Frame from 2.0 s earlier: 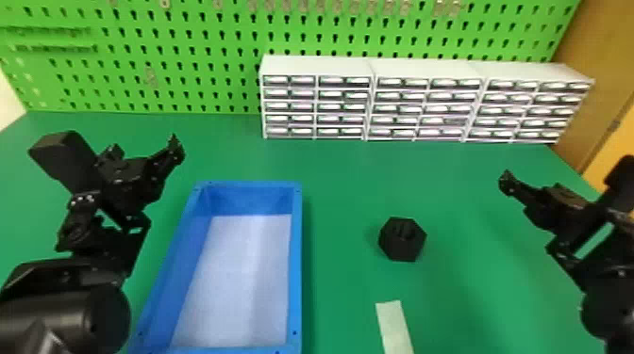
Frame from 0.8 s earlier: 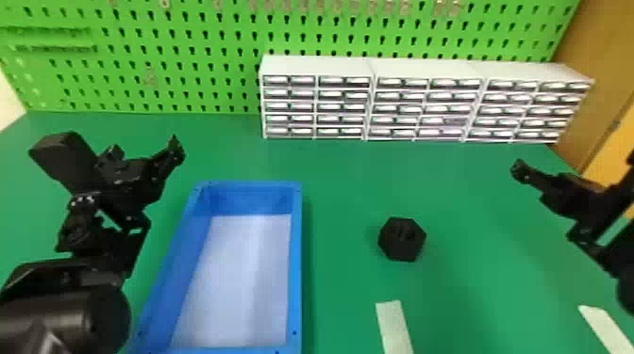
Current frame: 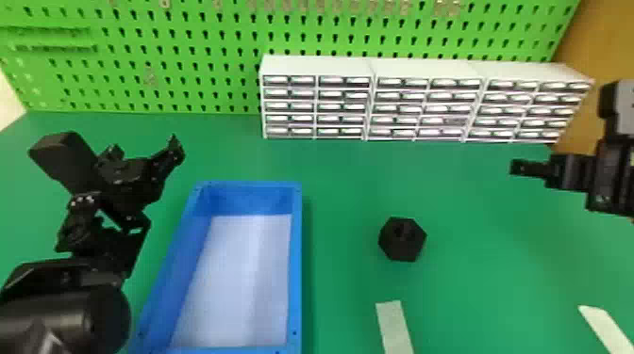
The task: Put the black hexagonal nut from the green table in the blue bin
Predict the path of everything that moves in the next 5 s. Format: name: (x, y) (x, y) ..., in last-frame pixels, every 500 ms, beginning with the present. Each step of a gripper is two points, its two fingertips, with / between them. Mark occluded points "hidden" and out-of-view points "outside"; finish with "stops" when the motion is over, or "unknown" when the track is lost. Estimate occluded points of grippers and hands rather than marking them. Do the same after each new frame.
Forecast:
robot's right gripper: (512, 167)/(570, 174) (472, 183)/(524, 185) (432, 189)/(478, 188) (419, 204)/(464, 200) (413, 213)/(457, 210) (410, 224)/(453, 220) (410, 229)/(453, 225) (410, 231)/(452, 227) (410, 233)/(452, 229) (408, 238)/(450, 234) (407, 239)/(449, 234)

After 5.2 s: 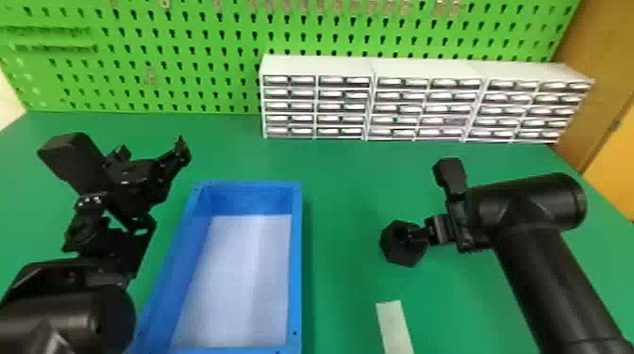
black hexagonal nut: (404, 243) (406, 241) (407, 238) (408, 231) (409, 223) (410, 207) (403, 161) (376, 125) (318, 126) (271, 160) (244, 191)
robot's right gripper: (407, 239)/(449, 234) (408, 240)/(448, 235) (413, 239)/(432, 237) (416, 237)/(425, 235) (416, 233)/(426, 231) (418, 206)/(427, 204) (413, 154)/(422, 152) (389, 116)/(397, 115) (322, 118)/(330, 117) (268, 154)/(276, 152) (248, 179)/(256, 175)

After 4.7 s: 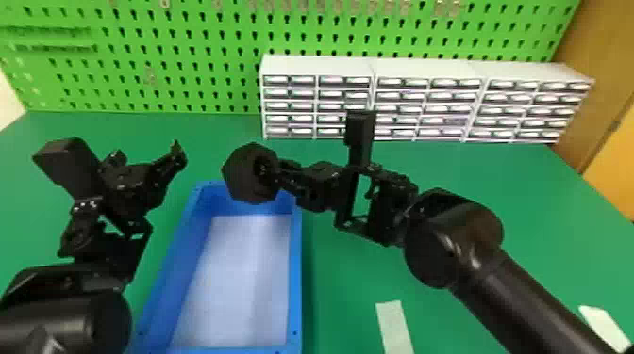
black hexagonal nut: (252, 174) (240, 202) (228, 229) (222, 241) stops
robot's left gripper: (120, 151)/(174, 142) (120, 150)/(174, 141) (121, 150)/(175, 141) (120, 150)/(174, 141) (119, 150)/(173, 141) (116, 150)/(170, 140) (116, 151)/(169, 141) (113, 149)/(166, 138) (104, 151)/(158, 140) stops
robot's right gripper: (257, 166)/(265, 163) (243, 186)/(254, 180) (240, 201)/(272, 184) (258, 190)/(290, 173) (356, 162)/(390, 155) (457, 167)/(496, 169) (501, 165)/(544, 173) (528, 162)/(569, 175) (513, 159)/(551, 172) (513, 165)/(549, 179) (507, 168)/(542, 182)

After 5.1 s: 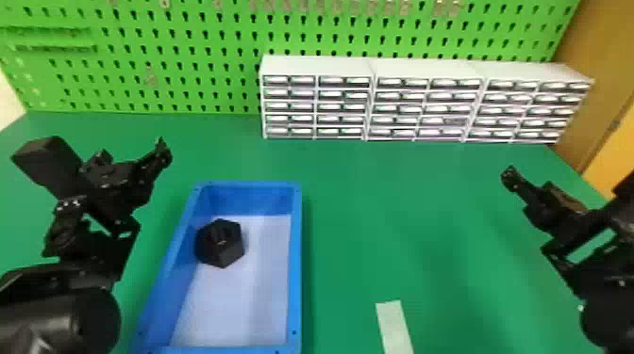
robot's right gripper: (508, 168)/(542, 182) (503, 159)/(538, 172) (498, 158)/(533, 170) (500, 163)/(536, 175) (502, 165)/(538, 178) (503, 165)/(538, 178) (501, 164)/(537, 177) (495, 166)/(530, 178) stops

